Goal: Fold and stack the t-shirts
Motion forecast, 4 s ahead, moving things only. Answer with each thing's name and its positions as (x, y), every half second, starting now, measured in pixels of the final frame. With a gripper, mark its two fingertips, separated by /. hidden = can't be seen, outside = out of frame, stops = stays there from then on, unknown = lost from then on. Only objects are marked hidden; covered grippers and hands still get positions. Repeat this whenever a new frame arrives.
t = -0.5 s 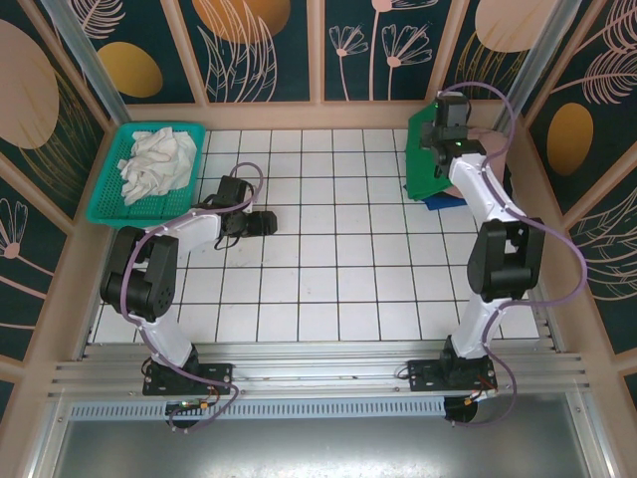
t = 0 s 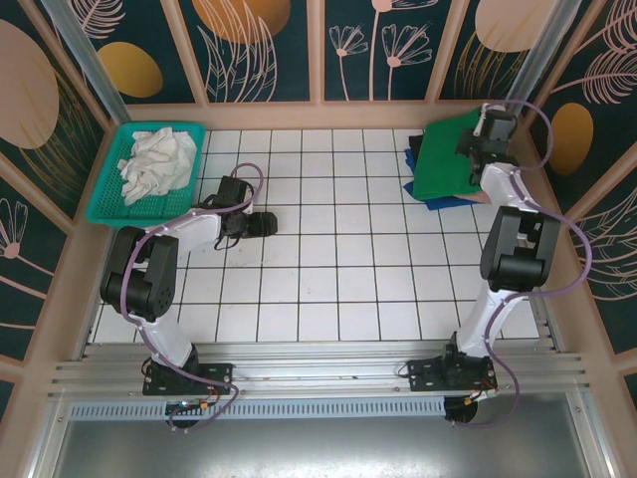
green t-shirt: (447, 159) (454, 159) (460, 159) (466, 160) stops
robot's left gripper: (250, 228)/(272, 226) (249, 230)/(272, 227) (247, 228)/(270, 226) (247, 226)/(270, 224) (234, 211)/(263, 208) (205, 210)/(240, 204) (165, 239)/(200, 227) (168, 221)/(202, 213) (172, 218)/(208, 213)
robot's right gripper: (473, 136)/(474, 136) (495, 138)/(495, 139) (496, 143)/(505, 147) (484, 144)/(506, 152) (449, 162)/(469, 170) (442, 164)/(473, 175) (431, 231)/(465, 240) (433, 217)/(468, 224) (437, 212)/(471, 220)

